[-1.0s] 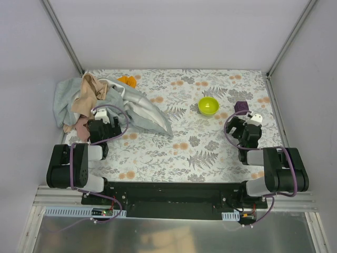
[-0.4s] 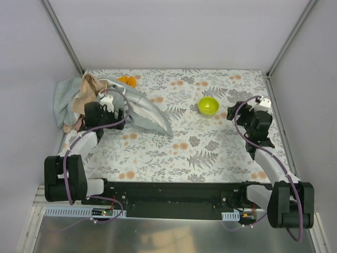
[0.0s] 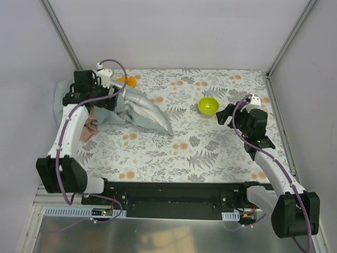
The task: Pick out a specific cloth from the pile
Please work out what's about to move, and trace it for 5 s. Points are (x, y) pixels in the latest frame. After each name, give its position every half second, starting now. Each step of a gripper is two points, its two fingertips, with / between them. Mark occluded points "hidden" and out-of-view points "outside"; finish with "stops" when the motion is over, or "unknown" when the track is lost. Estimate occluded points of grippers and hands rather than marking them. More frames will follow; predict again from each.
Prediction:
orange cloth: (115, 90) (115, 90) (115, 90) (112, 91) (112, 91) (112, 91) (112, 91) (112, 89) (115, 84) (153, 61) (190, 139)
grey-blue cloth: (110, 105) (110, 106) (100, 97) (86, 118) (88, 129) (90, 132) stops
tan cloth: (86, 99) (86, 101) (67, 103) (37, 96) (54, 108) (61, 112) stops
pink cloth: (86, 128) (86, 128) (86, 127) (104, 114) (107, 112) (107, 112) (107, 112) hidden (107, 112) stops
left gripper: (107, 105)/(115, 100) (105, 101)/(108, 100) (76, 58)/(78, 58) (61, 75)/(64, 74) (83, 81)/(93, 79) (115, 71)/(126, 69) (130, 69)/(138, 69) (125, 73)/(130, 73) (121, 63)/(123, 63) (151, 47)/(153, 45) (195, 97)/(197, 96)
right gripper: (220, 123)/(230, 127) (209, 130)/(220, 132) (183, 132)/(193, 130) (165, 131)/(176, 127) (166, 133)/(177, 129) (178, 132)/(188, 129) (189, 129)/(200, 127) (192, 130)/(203, 128) (194, 130)/(205, 128) (220, 115)/(230, 119) (243, 117)/(251, 123)

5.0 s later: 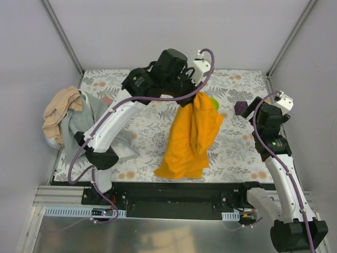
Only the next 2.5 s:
orange cloth: (190, 138) (182, 154) (182, 157) stops
left gripper: (194, 95)/(197, 94) (198, 131)/(202, 132) (186, 124)/(196, 130) (130, 95)/(140, 93) (111, 104)/(121, 102) (109, 107)/(118, 106)
right gripper: (243, 116)/(251, 123) (241, 119)/(250, 125) (234, 121)/(243, 126) (228, 122)/(237, 126) (223, 123)/(233, 127) (222, 123)/(232, 127)

